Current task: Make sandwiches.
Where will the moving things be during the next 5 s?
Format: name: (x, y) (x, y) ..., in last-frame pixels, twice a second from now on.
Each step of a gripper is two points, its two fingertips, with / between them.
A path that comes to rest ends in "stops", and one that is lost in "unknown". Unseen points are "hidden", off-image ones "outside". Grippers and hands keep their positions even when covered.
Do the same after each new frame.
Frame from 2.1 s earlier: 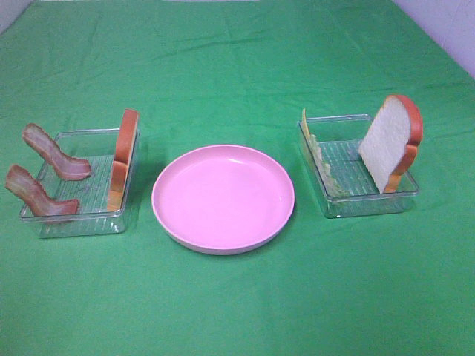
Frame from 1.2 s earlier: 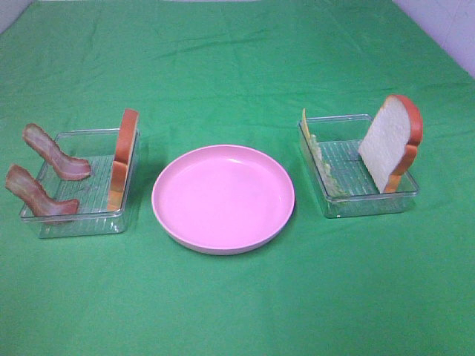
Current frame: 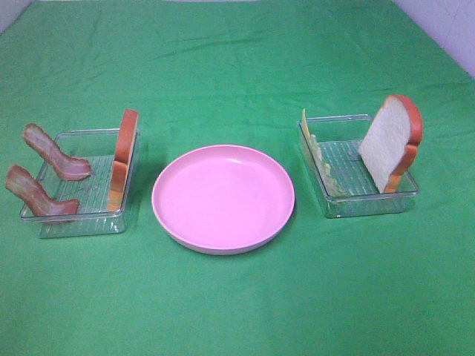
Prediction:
white bread slice: (122, 159) (122, 159) (122, 159) (122, 159) (122, 159) (122, 159) (122, 159) (121, 161) (115, 167) (113, 107) (156, 130)
left gripper: outside outside outside (10, 106)/(39, 111) (49, 125)/(115, 134) (87, 135)/(145, 147) (97, 141)/(145, 152) (105, 146)/(142, 155) (103, 147)/(125, 152) (86, 85)/(116, 93) (120, 111)/(150, 114)

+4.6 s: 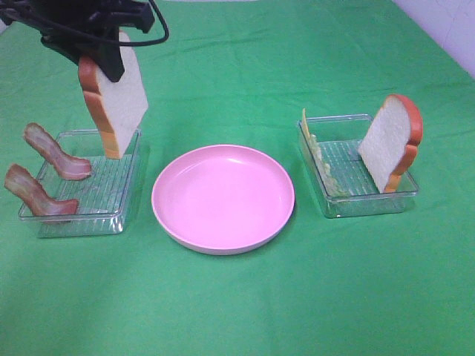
white bread slice: (114, 95) (166, 139) (199, 164) (221, 179) (230, 187) (225, 192) (222, 197) stops
left gripper: (84, 72)/(116, 81) (129, 120)/(159, 123) (161, 150)/(189, 148) (183, 167)/(211, 163) (191, 177)/(223, 170) (181, 186)/(225, 170) (149, 156)/(193, 148) (67, 96)/(100, 92) (0, 50)/(23, 47) outside outside

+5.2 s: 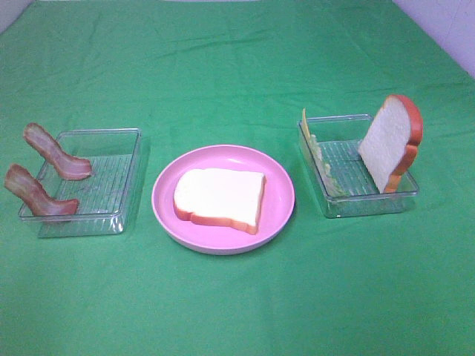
green lettuce leaf: (325, 169) (325, 169) (325, 169) (325, 169) (325, 169) (325, 169) (325, 169) (326, 168) (327, 168) (345, 129) (324, 85)
right gripper: outside outside outside outside (436, 120)/(461, 125) (375, 132)/(409, 135) (313, 144)/(357, 145) (311, 149)/(337, 149) (318, 154)/(323, 153) (339, 111)/(345, 112) (319, 66)/(325, 68)

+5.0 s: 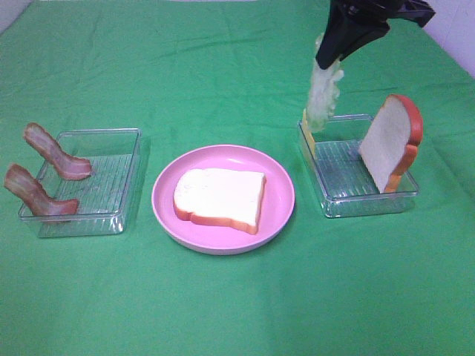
green lettuce leaf: (324, 85) (212, 114) (163, 178) (185, 188) (212, 195) (217, 197) stops
right gripper: (319, 66)/(325, 68) (205, 93)/(210, 98) (156, 159)/(161, 162) (194, 173)/(199, 175) (227, 181)/(240, 179) (220, 182)/(262, 176) (252, 133)/(304, 118) outside outside outside outside

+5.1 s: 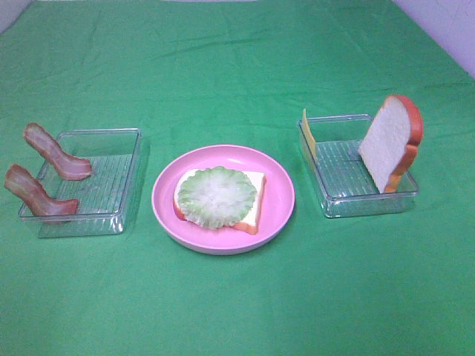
left gripper: outside outside outside outside outside outside (0, 181)/(52, 187) (0, 184)/(50, 189) (6, 187)/(42, 189) (17, 187)/(33, 188) (28, 184)/(36, 185)

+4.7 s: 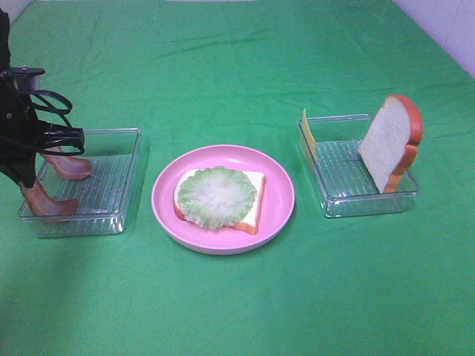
bacon strip: (41, 197) (47, 191) (88, 151) (179, 129) (236, 151) (238, 178) (229, 182) (225, 186) (221, 189) stops
left gripper: (22, 186)/(30, 187) (34, 179)/(42, 181) (75, 137)/(84, 137) (167, 117)/(175, 114) (223, 140)/(231, 137) (217, 171)/(224, 169) (190, 168)/(206, 165) (164, 152)/(197, 148) (125, 136)/(173, 131) (27, 118)/(76, 114) (0, 117)/(39, 115)

